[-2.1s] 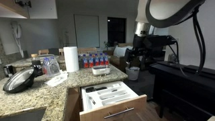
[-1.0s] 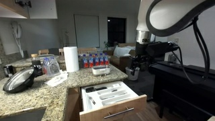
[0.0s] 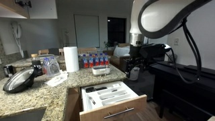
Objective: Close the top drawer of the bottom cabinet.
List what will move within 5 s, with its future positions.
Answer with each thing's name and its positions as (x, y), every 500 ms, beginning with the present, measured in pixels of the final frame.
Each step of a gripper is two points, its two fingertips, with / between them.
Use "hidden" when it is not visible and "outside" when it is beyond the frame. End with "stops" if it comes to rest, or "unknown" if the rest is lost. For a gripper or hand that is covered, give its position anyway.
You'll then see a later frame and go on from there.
gripper: (141, 72)/(129, 77) (136, 82)/(125, 87) (127, 85)/(116, 87) (121, 88)/(111, 91) (121, 88)/(111, 91) (121, 93)/(111, 96) (125, 98)/(114, 101) (128, 103)/(115, 105) (130, 106)/(117, 108) (130, 109)/(117, 112) (129, 108)/(118, 111)

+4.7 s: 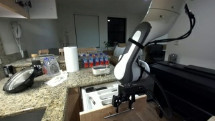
wooden drawer with cutlery tray: (109, 100) (109, 100) (109, 100) (108, 99) (108, 99) (108, 98) (107, 97) (107, 96) (106, 95) (105, 93) (105, 92)
gripper: (130, 109)/(118, 112) (129, 107)/(117, 111) (128, 106)/(117, 109) (127, 105)/(116, 108) (127, 104)/(116, 107) (127, 103)/(116, 106) (126, 101)/(115, 105) (125, 100)/(114, 103) (123, 97)/(113, 100) (122, 96)/(112, 99) (120, 95)/(110, 98)

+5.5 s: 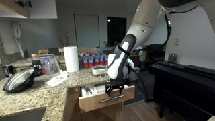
wooden drawer with cutlery tray: (104, 91) (104, 90) (103, 90) (103, 89) (103, 89) (102, 88) (101, 87) (101, 86) stops
gripper: (120, 94)/(110, 97) (120, 93)/(110, 96) (120, 92)/(110, 95) (119, 91)/(109, 94) (118, 91)/(109, 94) (117, 89)/(108, 92) (116, 86)/(107, 88) (115, 84)/(106, 87) (114, 83)/(105, 86) stops

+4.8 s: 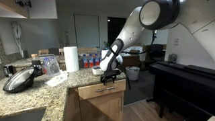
gripper: (113, 83)/(105, 85) (112, 83)/(104, 86) (112, 87)/(103, 89) (114, 89)/(105, 92) (114, 92)/(105, 94) (112, 90)/(104, 92) (111, 88)/(102, 90) (112, 94)/(103, 96) (116, 99)/(106, 101) (123, 99)/(113, 103) (129, 95)/(118, 100)

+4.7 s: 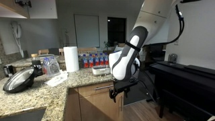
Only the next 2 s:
gripper: (126, 97)/(115, 102) (132, 95)/(121, 99) (140, 94)/(130, 100) (141, 90)/(132, 96) (141, 90)/(132, 96)

